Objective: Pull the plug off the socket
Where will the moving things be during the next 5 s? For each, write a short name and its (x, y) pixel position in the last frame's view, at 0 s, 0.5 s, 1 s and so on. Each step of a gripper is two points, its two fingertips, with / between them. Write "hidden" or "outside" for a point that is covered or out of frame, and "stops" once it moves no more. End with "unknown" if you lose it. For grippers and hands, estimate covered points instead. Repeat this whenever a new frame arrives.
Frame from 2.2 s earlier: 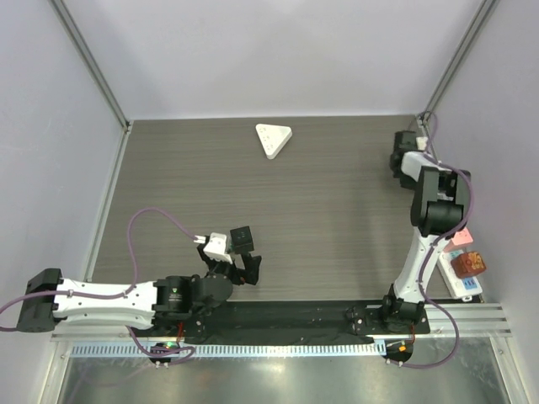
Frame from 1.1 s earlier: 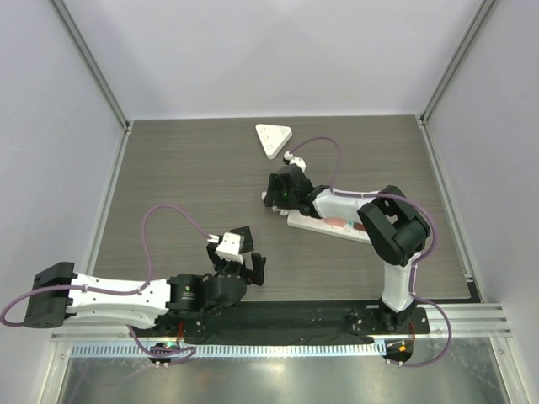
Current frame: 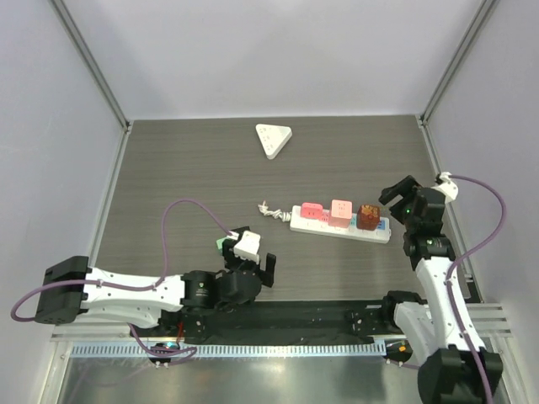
white power strip: (340, 225) (340, 225) (334, 225) (315, 227) (304, 228) (304, 228) (304, 228) (304, 228) (300, 232) (297, 237) (300, 242)
small coral pink plug: (312, 210) (312, 210) (306, 210) (289, 208) (279, 207) (279, 207) (279, 207) (279, 207) (280, 207) (280, 207) (290, 210)
light pink cube plug: (340, 213) (340, 213) (335, 213) (315, 214) (303, 214) (303, 214) (303, 214) (303, 214) (300, 218) (298, 223) (304, 229)
dark red patterned cube plug: (368, 217) (368, 217) (363, 218) (342, 221) (330, 223) (330, 223) (330, 223) (330, 223) (322, 234) (315, 245) (316, 254)
robot's left gripper: (247, 249)/(275, 259) (252, 249)/(280, 260) (253, 249)/(281, 260) (257, 220)/(289, 228) (256, 207)/(287, 202) (269, 216)/(295, 201) (269, 217)/(288, 199) (269, 214)/(285, 198) (276, 208)/(279, 204) (278, 208)/(281, 206) (287, 212)/(291, 210)
robot's right gripper: (383, 190)/(402, 206) (395, 217)/(402, 229) (386, 221)/(390, 229) (357, 232)/(363, 239) (362, 219)/(372, 227) (360, 222)/(370, 230) (356, 219)/(366, 226) (356, 218)/(365, 225) (352, 217)/(364, 225) (346, 221)/(361, 229) (311, 211)/(322, 215)

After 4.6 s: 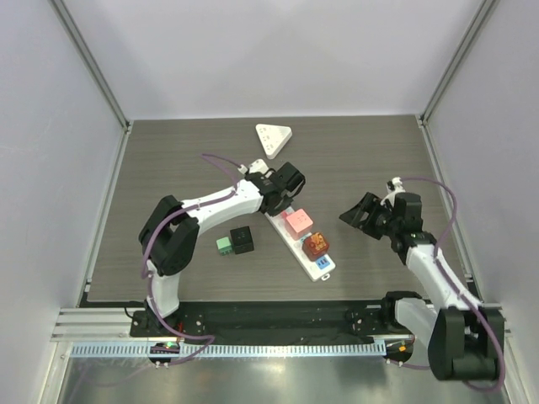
small coral pink plug: (280, 207) (293, 211) (296, 211) (279, 195) (255, 200) (238, 215) (236, 220) (236, 220) hidden hidden hidden
light pink cube plug: (298, 224) (306, 231) stops
dark red patterned cube plug: (315, 246) (317, 257) (313, 258) (312, 257) (312, 256) (312, 256) (312, 256) (312, 256) (312, 256) (312, 256) (306, 255)
robot's left gripper: (279, 209)/(282, 207) (289, 212)/(293, 210) (293, 210)/(297, 209) (297, 193)/(301, 193) (244, 207)/(247, 205) (234, 217)/(238, 214) (212, 213)/(235, 203) (264, 207)/(293, 208) (290, 223)/(320, 227) (290, 225)/(318, 228) (294, 228)/(317, 231)
robot's right gripper: (341, 216)/(355, 224) (305, 209)/(315, 213) (299, 214)/(307, 217) (299, 211)/(307, 214) stops

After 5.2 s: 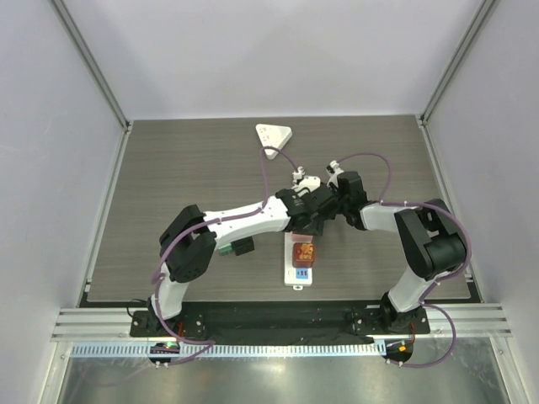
light pink cube plug: (303, 229) (300, 230) (297, 228) (297, 228) (296, 230) (292, 225) (274, 204) (232, 187) (233, 191) (231, 194) (223, 199)
dark red patterned cube plug: (303, 255) (297, 256) stops
robot's left gripper: (294, 229)/(314, 231) (291, 230)/(311, 232) (288, 226)/(308, 228) (291, 226)/(310, 228) (289, 229)/(308, 230) (280, 221)/(298, 218) (266, 204)/(283, 201) (221, 191)/(234, 181) (227, 197)/(236, 185) (226, 199)/(235, 188) (215, 212)/(230, 195)

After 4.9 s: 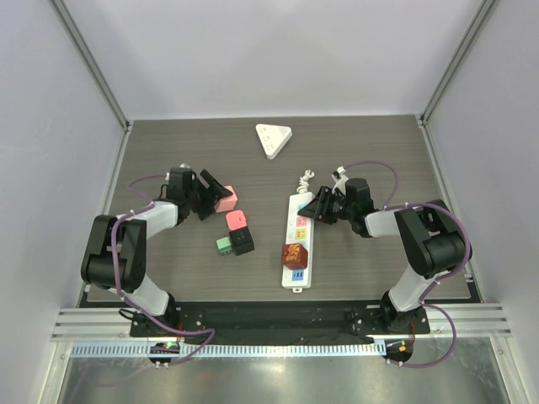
white power strip: (298, 242) (298, 242) (298, 242) (299, 242) (299, 242) (299, 242) (299, 242) (295, 234) (296, 229) stops
dark red patterned cube plug: (294, 256) (294, 256) (294, 256) (295, 256) (296, 257) (296, 257) (296, 257) (292, 248) (294, 244) (296, 243) (292, 239)
robot's left gripper: (217, 209)/(231, 193) (198, 206)/(218, 188) (251, 220)/(277, 217) (286, 247)/(313, 256) (288, 251)/(312, 258) (290, 253)/(312, 259) (291, 254)/(310, 257) (286, 244)/(305, 245) (289, 239)/(308, 239) (292, 238)/(310, 237) (288, 238)/(304, 235)

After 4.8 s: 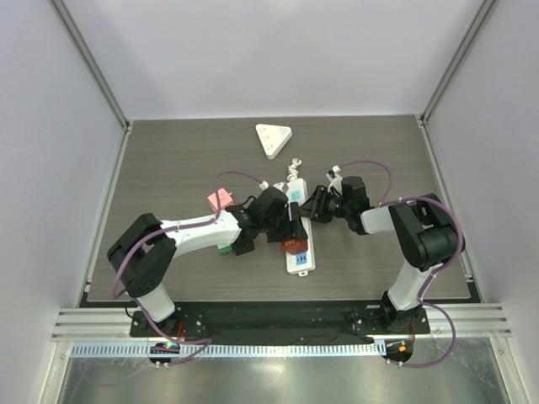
dark red patterned cube plug: (294, 242) (289, 233) (267, 211) (223, 181) (203, 179) (210, 188) (212, 195) (211, 197) (209, 201) (205, 204) (205, 204)
robot's left gripper: (290, 238)/(306, 235) (284, 237)/(300, 233) (271, 213)/(285, 207) (213, 175)/(223, 163) (200, 178)/(208, 165) (207, 193)/(213, 180) (207, 195)/(213, 183) (205, 198)/(213, 182) (199, 208)/(208, 191) (195, 214)/(205, 196) (220, 227)/(235, 214)

